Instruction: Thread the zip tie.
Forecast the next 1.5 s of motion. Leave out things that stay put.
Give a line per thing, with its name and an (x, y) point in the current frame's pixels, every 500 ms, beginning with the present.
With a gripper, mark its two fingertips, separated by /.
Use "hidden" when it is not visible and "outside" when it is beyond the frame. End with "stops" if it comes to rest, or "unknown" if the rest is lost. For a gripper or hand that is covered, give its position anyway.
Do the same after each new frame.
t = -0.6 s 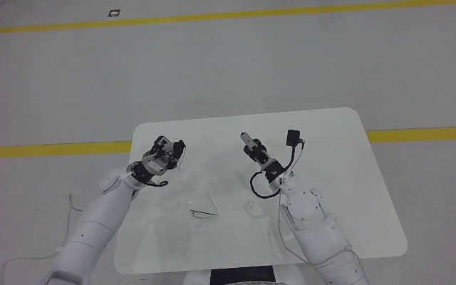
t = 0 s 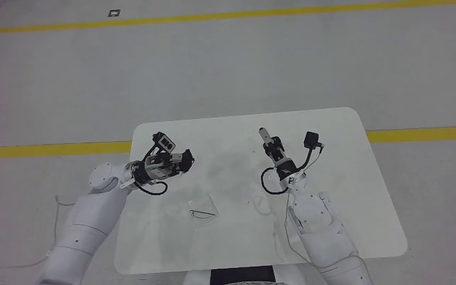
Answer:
thin zip tie: (184, 170) (187, 164) (187, 160) (185, 152)
robot's left gripper: (192, 157)/(192, 157) (195, 151)/(194, 150) (194, 146)/(194, 145) (189, 140)/(189, 139)

